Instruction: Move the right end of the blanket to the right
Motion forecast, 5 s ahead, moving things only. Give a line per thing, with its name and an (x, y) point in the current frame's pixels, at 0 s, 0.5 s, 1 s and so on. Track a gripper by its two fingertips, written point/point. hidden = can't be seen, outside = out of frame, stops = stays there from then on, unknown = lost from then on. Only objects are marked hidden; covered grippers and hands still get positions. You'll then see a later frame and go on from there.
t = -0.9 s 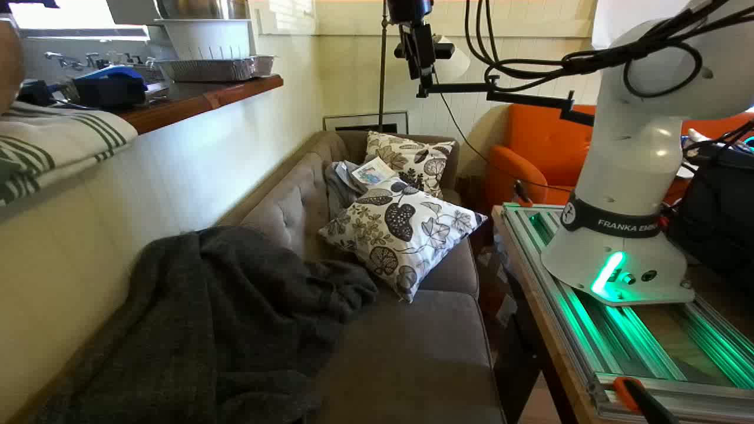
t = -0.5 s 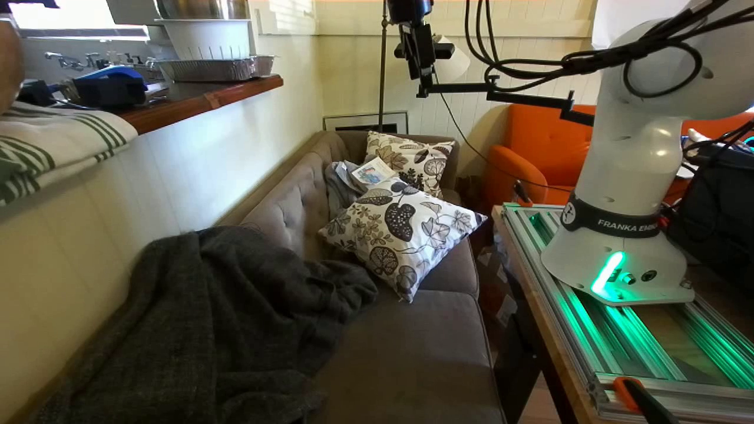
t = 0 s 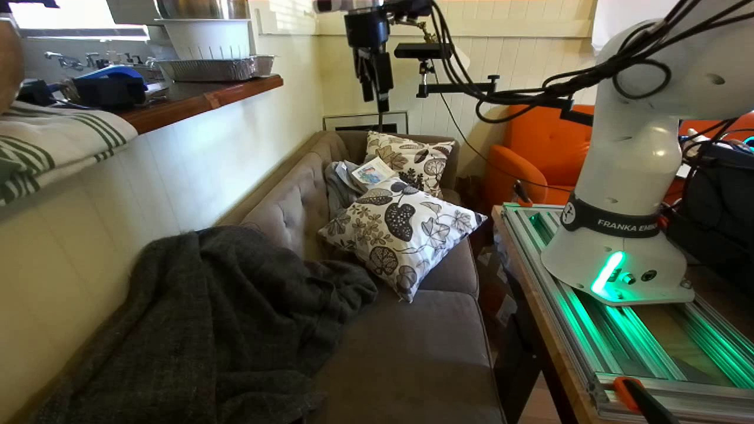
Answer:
gripper: (370, 100)/(383, 110) (337, 145)/(357, 151) (344, 177)/(364, 178) (336, 185)/(355, 184) (329, 209)/(340, 208) (321, 237)/(330, 236) (317, 240)/(326, 241) (309, 247)/(314, 255) (311, 248)/(313, 258) (315, 255)/(316, 266) (316, 262)/(316, 267)

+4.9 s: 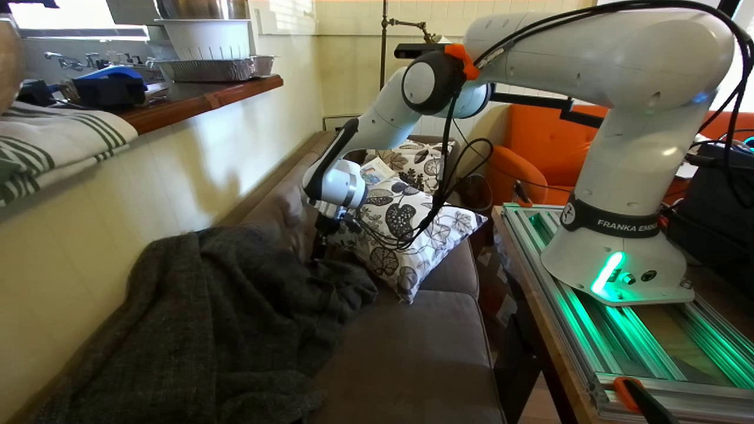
dark gray blanket: (210, 326) (210, 326) (209, 324) (209, 322) (209, 319) (210, 317) (215, 310) (228, 297) (246, 284) (246, 290) (246, 290)
gripper: (315, 261)/(316, 267) (318, 267)/(318, 267) (314, 252)/(314, 252) (295, 207)/(295, 208) (264, 148)/(264, 149) (268, 143)/(269, 144) (261, 118)/(261, 119) (283, 100)/(283, 101) (292, 93)/(293, 96) (278, 109)/(282, 126) (293, 117)/(300, 139)

